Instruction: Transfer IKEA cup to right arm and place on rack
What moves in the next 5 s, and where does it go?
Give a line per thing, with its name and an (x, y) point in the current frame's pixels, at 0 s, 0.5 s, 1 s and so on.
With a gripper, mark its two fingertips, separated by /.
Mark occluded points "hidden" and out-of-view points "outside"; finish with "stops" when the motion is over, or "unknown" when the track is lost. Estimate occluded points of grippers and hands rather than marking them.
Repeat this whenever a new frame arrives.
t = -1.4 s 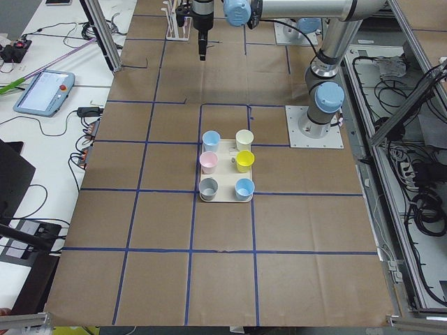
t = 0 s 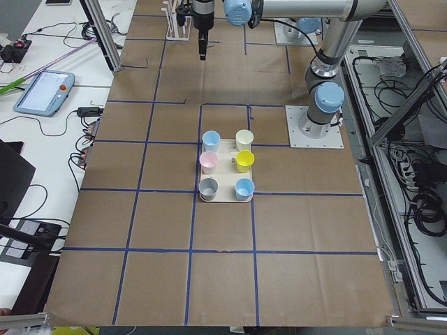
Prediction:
light blue cup: (211, 142) (211, 142) (211, 142) (211, 142) (211, 142) (211, 142) (211, 142) (211, 140) (212, 137) (213, 134) (201, 121)
robot's left gripper: (203, 60)/(204, 47) (203, 62)/(204, 48) (201, 83)/(201, 68) (205, 116)/(205, 99) (215, 130)/(214, 114) (215, 136)/(215, 120) (213, 141)/(213, 125) (213, 140)/(213, 128) (214, 135)/(214, 134) (213, 129)/(213, 128) (204, 112)/(204, 112)

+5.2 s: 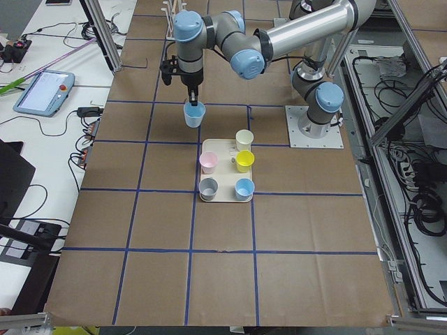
light blue cup: (194, 114) (170, 85) (154, 59) (164, 41) (178, 30) (193, 21) (199, 18) stops
robot's left gripper: (195, 106)/(195, 105) (166, 78)/(166, 78) (157, 52)/(158, 52) (171, 36)/(171, 36) (189, 29)/(189, 29) (202, 20)/(202, 19) (207, 16)/(207, 16) stops
robot's right gripper: outside (212, 8)/(216, 10) outside/(220, 9) outside/(219, 9) outside/(207, 13) outside/(204, 12) outside/(205, 13) outside/(204, 14) (196, 4)/(204, 20) (193, 6)/(201, 22) (190, 7)/(198, 23)

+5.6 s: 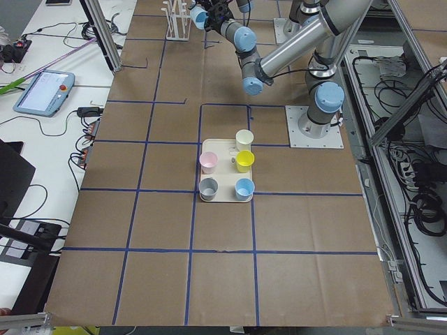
robot's left gripper: (208, 15)/(208, 15) (208, 15)/(208, 14) (208, 14)/(208, 14) (207, 14)/(208, 13) (204, 16)/(210, 11) (196, 24)/(210, 12) (193, 35)/(206, 20) (180, 51)/(189, 33) (174, 60)/(178, 42) (192, 60)/(194, 45) (208, 60)/(209, 46)
robot's right gripper: (189, 11)/(198, 26) (189, 12)/(197, 26) (190, 14)/(196, 25) (190, 14)/(196, 25) (190, 14)/(196, 25) (190, 14)/(196, 25) (189, 13)/(195, 23) (183, 2)/(188, 13) outside outside outside

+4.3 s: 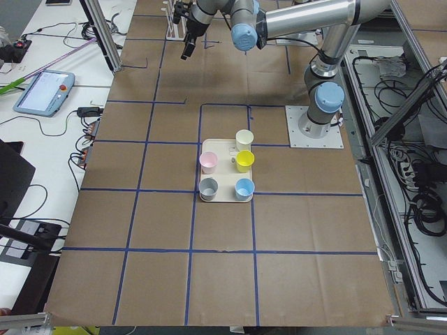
light blue cup: hidden hidden hidden (158, 1) (161, 6) (163, 12) (165, 17) stops
cream cup: (244, 140) (244, 140) (244, 140) (244, 140) (244, 140) (244, 140) (244, 140) (244, 140) (244, 140) (244, 140) (236, 133)
robot's left gripper: (184, 59)/(186, 44) (205, 61)/(207, 47) (210, 60)/(211, 46) (219, 86)/(219, 71) (242, 119)/(240, 102) (246, 127)/(243, 110) (246, 134)/(243, 118) (243, 140)/(240, 124) (243, 140)/(241, 126) (244, 134)/(244, 131) (242, 130)/(242, 129)
robot's right gripper: outside outside outside outside (153, 2)/outside (156, 6)/(157, 0) (158, 7)/outside (156, 3)/outside outside outside outside

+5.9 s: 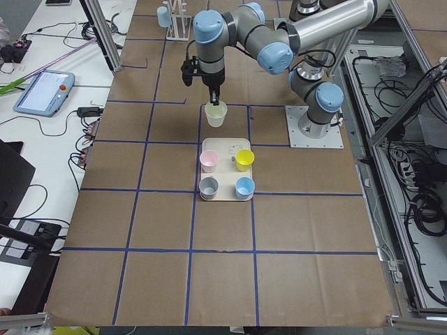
cream cup: (216, 114) (184, 98) (177, 76) (169, 54) (165, 36) (174, 31) (182, 27) (187, 25) (188, 23) stops
robot's left gripper: (216, 105)/(216, 104) (182, 87)/(182, 87) (165, 58)/(166, 57) (166, 37)/(167, 37) (177, 35)/(177, 35) (184, 28)/(185, 28) (192, 24)/(192, 24) (196, 25)/(197, 25) (197, 24)/(198, 24) (199, 22)/(200, 21) (199, 21)/(200, 21)
robot's right gripper: outside outside outside outside outside outside/(181, 8) outside/(190, 16) outside/(188, 12) outside/(185, 15) (180, 3)/(188, 22) (181, 7)/(189, 26)

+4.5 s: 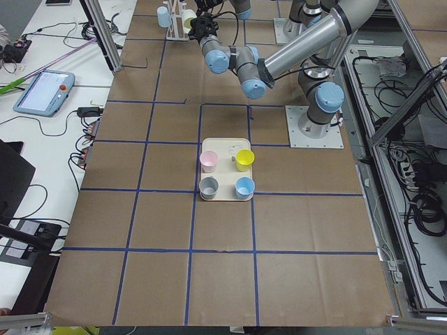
robot's right gripper: (180, 2)/(188, 21) (181, 7)/(189, 26) (182, 8)/(190, 27) (182, 8)/(190, 27) (182, 8)/(190, 27) (183, 13)/(192, 32) (182, 13)/(191, 31) (181, 13)/(190, 31) stops

